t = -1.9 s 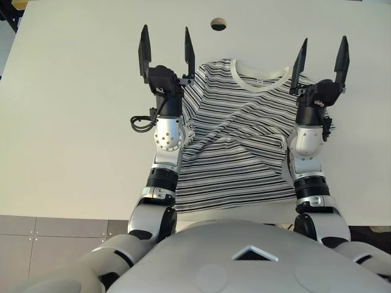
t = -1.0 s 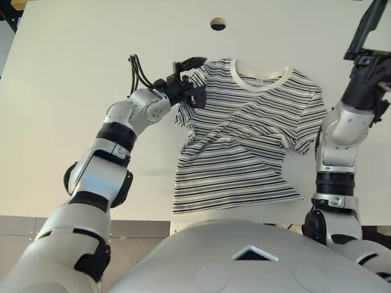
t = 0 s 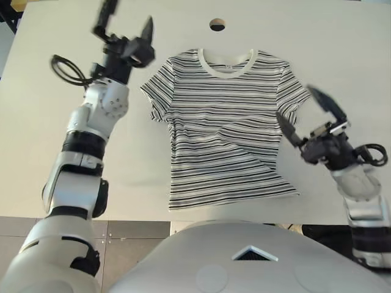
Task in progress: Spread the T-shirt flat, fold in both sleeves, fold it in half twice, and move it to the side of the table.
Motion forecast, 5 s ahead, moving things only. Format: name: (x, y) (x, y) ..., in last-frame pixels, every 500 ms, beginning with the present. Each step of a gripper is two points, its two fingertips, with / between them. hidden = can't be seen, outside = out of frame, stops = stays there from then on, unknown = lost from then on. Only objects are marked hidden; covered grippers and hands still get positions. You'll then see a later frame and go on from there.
black-and-white striped T-shirt: (226, 126) (226, 126) (222, 136) (217, 145) (224, 144) (240, 132) (241, 131) (239, 129) stops
left gripper: (115, 0)/(151, 16) (210, 145)/(211, 171) (202, 183)/(196, 203) (195, 157)/(199, 187) (179, 122)/(193, 157) (154, 79)/(175, 109) (175, 49)/(183, 78) (168, 37)/(176, 65) (132, 19)/(150, 48) (146, 65)/(148, 87) (157, 71)/(156, 91)
right gripper: (277, 112)/(307, 86) (327, 57)/(376, 24) (294, 58)/(337, 24) (266, 86)/(288, 59) (261, 95)/(274, 72) (280, 79)/(296, 57) (277, 67)/(302, 39) (272, 67)/(298, 39) (264, 77)/(288, 49) (261, 83)/(284, 55) (259, 87)/(282, 60)

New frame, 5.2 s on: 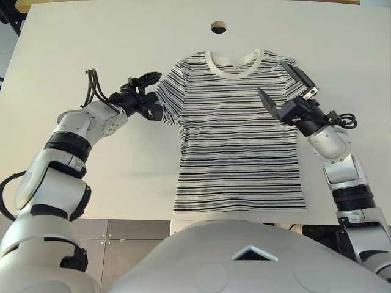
left gripper: (161, 74)/(159, 93) (163, 83)/(161, 89) (166, 78)/(164, 81) (198, 81)/(196, 84) (190, 63)/(193, 72) (172, 40)/(181, 56) (157, 26)/(171, 47) (147, 28)/(165, 49) (147, 29)/(166, 49) (151, 34)/(170, 54) (156, 40)/(174, 59)
right gripper: (258, 88)/(281, 62) (258, 89)/(280, 63) (259, 92)/(281, 68) (276, 86)/(301, 64) (294, 86)/(315, 64) (311, 87)/(326, 66) (319, 88)/(327, 68) (312, 91)/(313, 72) (315, 78)/(315, 71) (294, 78)/(294, 73) (274, 79)/(273, 74)

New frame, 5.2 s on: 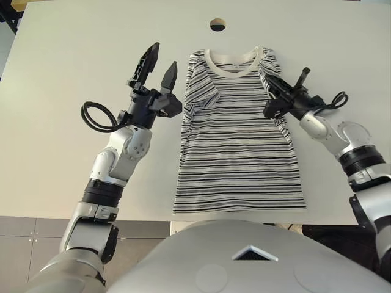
black-and-white striped T-shirt: (237, 132) (237, 132) (237, 132) (237, 132) (237, 132) (237, 122) (238, 100) (238, 89) (237, 89) (237, 89) (236, 107)
left gripper: (158, 42)/(175, 61) (155, 74)/(169, 93) (165, 148)/(168, 161) (182, 188)/(179, 196) (191, 192)/(188, 196) (190, 164)/(188, 167) (186, 94)/(185, 97) (178, 51)/(182, 59) (162, 47)/(181, 60) (123, 26)/(160, 34) (65, 57)/(103, 48)
right gripper: (266, 79)/(265, 74) (280, 99)/(289, 83) (297, 164)/(300, 144) (296, 199)/(290, 183) (289, 198)/(285, 189) (290, 162)/(289, 158) (296, 88)/(296, 83) (292, 55)/(299, 46) (281, 57)/(298, 37) (271, 92)/(286, 70) (257, 140)/(256, 121)

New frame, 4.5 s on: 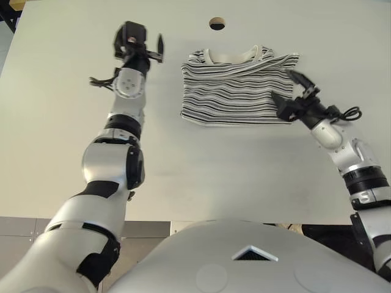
black-and-white striped T-shirt: (237, 89) (236, 107) (214, 134) (215, 130) (214, 127) (209, 127) (208, 127) (208, 127) (208, 127) (209, 126) (212, 127)
left gripper: (123, 26)/(160, 34) (65, 57)/(103, 48) (115, 34)/(163, 51) (154, 71)/(180, 91) (176, 93)/(188, 117) (135, 58)/(162, 84) (145, 81)/(165, 107) (167, 118)/(174, 143) (186, 150)/(182, 171) (188, 161)/(185, 166) (184, 148)/(182, 153)
right gripper: (271, 92)/(286, 70) (257, 140)/(256, 121) (195, 148)/(194, 127) (215, 128)/(215, 108) (236, 109)/(240, 89) (265, 93)/(276, 70) (263, 109)/(269, 88) (253, 133)/(250, 115) (246, 152)/(237, 137) (246, 147)/(243, 144) (250, 144)/(247, 141)

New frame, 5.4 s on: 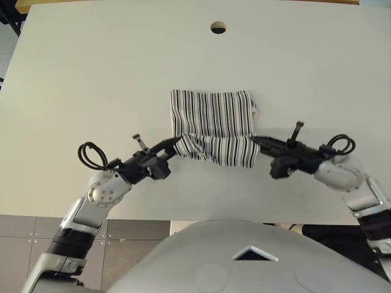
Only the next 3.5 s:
black-and-white striped T-shirt: (214, 128) (214, 114) (216, 110) (215, 105) (290, 115) (390, 132) (390, 137) (390, 137)
left gripper: (181, 137)/(180, 142) (180, 101)/(183, 107) (165, 78)/(179, 93) (120, 59)/(140, 64) (100, 51)/(124, 52) (115, 44)/(140, 46) (161, 25)/(185, 26) (163, 55)/(188, 57)
right gripper: (253, 142)/(250, 138) (252, 95)/(251, 90) (249, 77)/(257, 61) (222, 85)/(234, 72) outside outside (280, 29)/(301, 27) (282, 54)/(320, 48)

